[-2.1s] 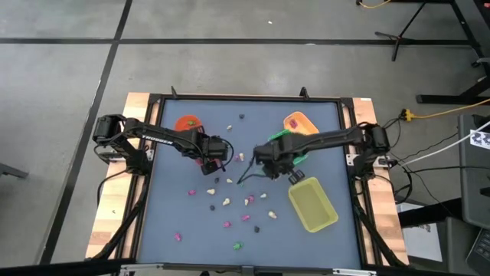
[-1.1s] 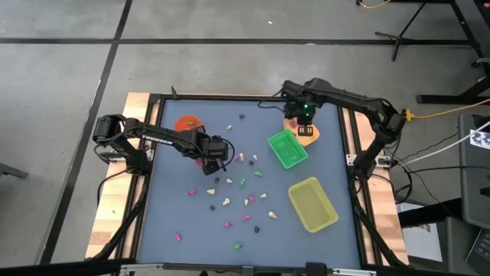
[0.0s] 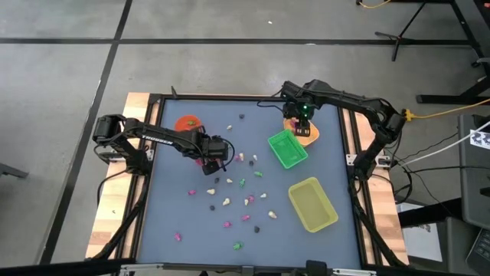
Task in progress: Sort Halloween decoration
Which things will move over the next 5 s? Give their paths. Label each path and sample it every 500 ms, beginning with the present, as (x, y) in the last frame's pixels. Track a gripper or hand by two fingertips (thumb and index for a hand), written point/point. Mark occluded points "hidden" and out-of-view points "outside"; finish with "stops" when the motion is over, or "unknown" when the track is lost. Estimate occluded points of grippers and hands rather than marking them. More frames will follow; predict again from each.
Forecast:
robot's left gripper: (208, 145)/(211, 153) (208, 145)/(211, 153) (213, 149)/(215, 158) (240, 149)/(243, 158) (262, 161)/(262, 170) (261, 170)/(261, 179) (260, 171)/(260, 180) (260, 171)/(260, 179) (260, 172)/(260, 178) (260, 174)/(260, 177) (259, 173)/(259, 174)

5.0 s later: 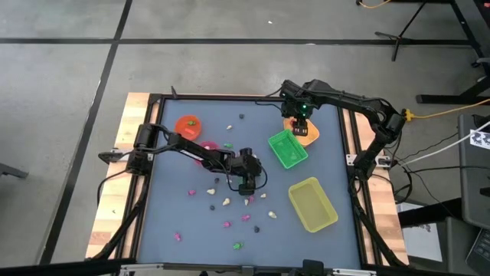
robot's left gripper: (259, 173)/(259, 174) (249, 163)/(249, 164) (224, 138)/(225, 140) (202, 118)/(203, 120) (192, 110)/(193, 112) (189, 118)/(189, 119) (189, 122)/(191, 125) stops

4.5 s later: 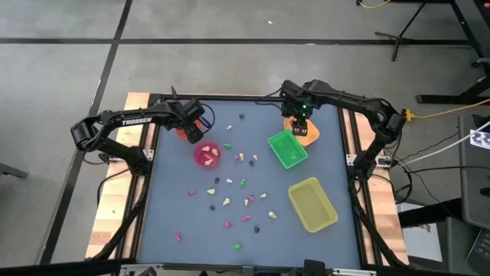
robot's right gripper: (297, 126)/(298, 117) (298, 127)/(300, 119) (300, 127)/(304, 119) (283, 144)/(284, 133) (268, 182)/(265, 171) (265, 195)/(261, 185) (266, 199)/(262, 190) (264, 201)/(260, 191) (265, 199)/(260, 190) stops

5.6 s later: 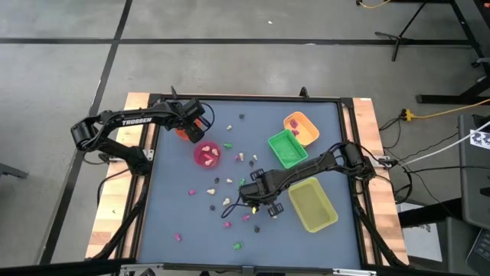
robot's left gripper: (188, 120)/(193, 126) (188, 120)/(193, 126) (188, 120)/(193, 126) (188, 120)/(193, 126) (188, 120)/(193, 126) (188, 120)/(193, 126) (188, 120)/(193, 126) (188, 120)/(193, 126) (188, 120)/(194, 126) (203, 120)/(208, 126) (222, 119)/(226, 125)
robot's right gripper: (264, 196)/(263, 193) (266, 190)/(264, 187) (278, 163)/(277, 160) (282, 146)/(282, 143) (283, 144)/(283, 141) (283, 144)/(283, 141) (282, 146)/(282, 138) stops

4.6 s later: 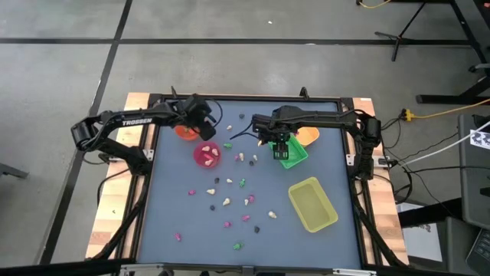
robot's left gripper: (208, 119)/(213, 125) (224, 120)/(228, 127) (233, 135)/(235, 142) (234, 140)/(236, 148) (229, 140)/(231, 147) (227, 142)/(229, 149) (227, 143)/(228, 148) (227, 145)/(227, 146) (227, 145)/(227, 146) (231, 142)/(231, 142) (223, 130)/(223, 131)
robot's right gripper: (279, 147)/(279, 136) (280, 147)/(280, 136) (288, 145)/(288, 134) stops

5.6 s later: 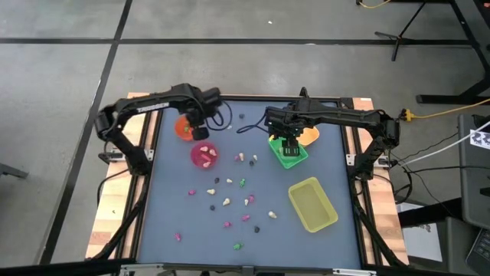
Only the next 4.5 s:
passer-by's hand: outside outside outside outside outside outside outside (348, 55)/(353, 60) (285, 48)/(290, 53) (225, 41)/(229, 47)
robot's left gripper: (197, 123)/(197, 123) (187, 126)/(188, 127) (186, 128)/(186, 128) (186, 126)/(187, 127) (185, 123)/(189, 128) (185, 123)/(190, 128) (185, 124)/(190, 128) (187, 125)/(191, 130) (188, 126)/(192, 130) (190, 124)/(195, 128)
robot's right gripper: (286, 142)/(286, 131) (284, 142)/(284, 131) (282, 142)/(283, 130) (280, 142)/(281, 131) (271, 139)/(272, 128) (255, 131)/(255, 119) (249, 118)/(249, 107) (244, 110)/(246, 101) (241, 117)/(241, 107) (242, 118)/(242, 108)

